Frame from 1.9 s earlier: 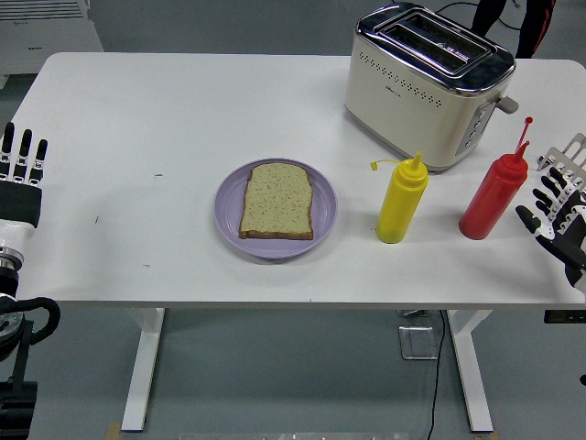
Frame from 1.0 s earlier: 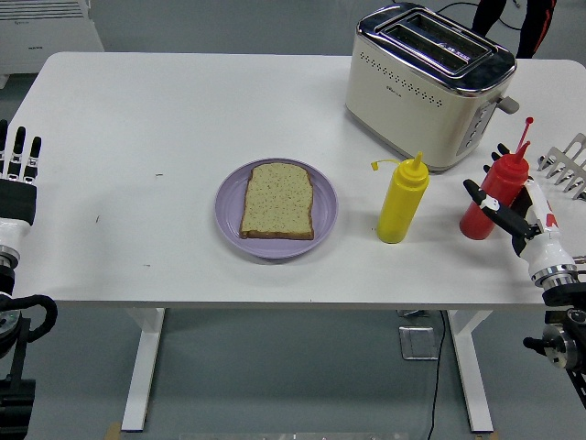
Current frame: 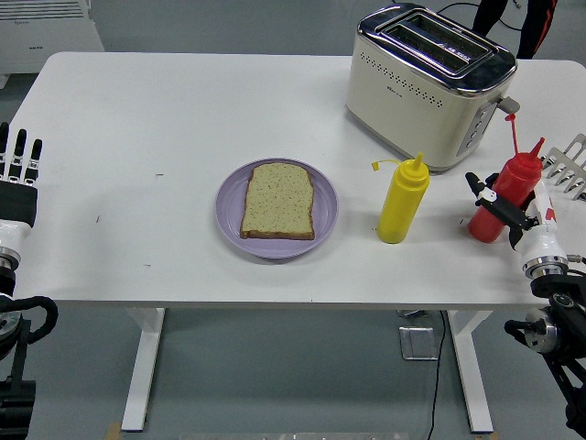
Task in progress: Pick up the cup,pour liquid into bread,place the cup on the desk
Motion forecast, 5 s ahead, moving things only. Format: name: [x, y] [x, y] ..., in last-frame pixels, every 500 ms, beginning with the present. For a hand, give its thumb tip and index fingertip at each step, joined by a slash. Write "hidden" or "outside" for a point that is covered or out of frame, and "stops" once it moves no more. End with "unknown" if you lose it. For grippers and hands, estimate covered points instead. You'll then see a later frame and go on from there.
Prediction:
red squeeze bottle: [506, 194] [524, 197] [539, 170] [552, 133] [548, 76] [496, 27] [409, 18] [364, 39] [368, 47] [380, 24] [380, 33]
right robot hand: [469, 175]/[486, 181] [483, 172]/[504, 186] [503, 140]/[518, 157] [516, 99]/[530, 119] [501, 47]/[522, 63] [433, 15]/[459, 20] [357, 31]/[381, 19] [341, 69]/[347, 31] [352, 76]/[342, 23] [363, 54]/[354, 7] [363, 62]/[353, 14]

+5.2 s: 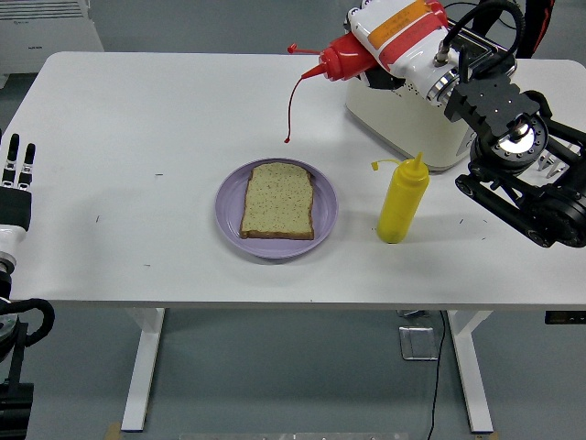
red squeeze bottle: [375, 47] [409, 0] [486, 14] [533, 30] [561, 55] [563, 93] [548, 137] [529, 171] [515, 188] [513, 195] [506, 196]
left robot hand: [23, 188]/[32, 144] [26, 191]/[35, 147] [30, 194]/[40, 150] [31, 195]/[42, 151] [32, 195]/[42, 151] stops
right robot hand: [359, 76]/[348, 24] [364, 13]/[377, 0] [437, 0]/[460, 0] [521, 0]/[512, 1] [550, 17]/[543, 27] [530, 58]/[546, 75] [513, 110]/[527, 128] [493, 145]/[506, 163] [480, 162]/[495, 177] [479, 168]/[494, 184] [471, 169]/[486, 182]

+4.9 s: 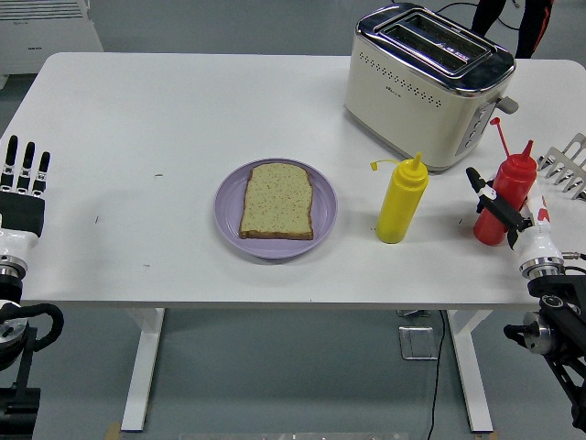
right robot hand: [470, 170]/[486, 184] [475, 169]/[485, 172] [487, 164]/[507, 143] [500, 164]/[539, 133] [531, 143]/[580, 104] outside outside outside outside outside outside

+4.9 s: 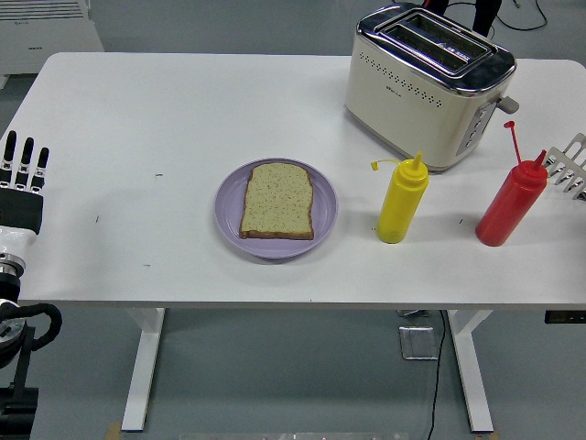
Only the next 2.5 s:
left robot hand: [35, 193]/[45, 148] [32, 190]/[43, 146] [28, 187]/[39, 143] [12, 183]/[18, 138] outside outside

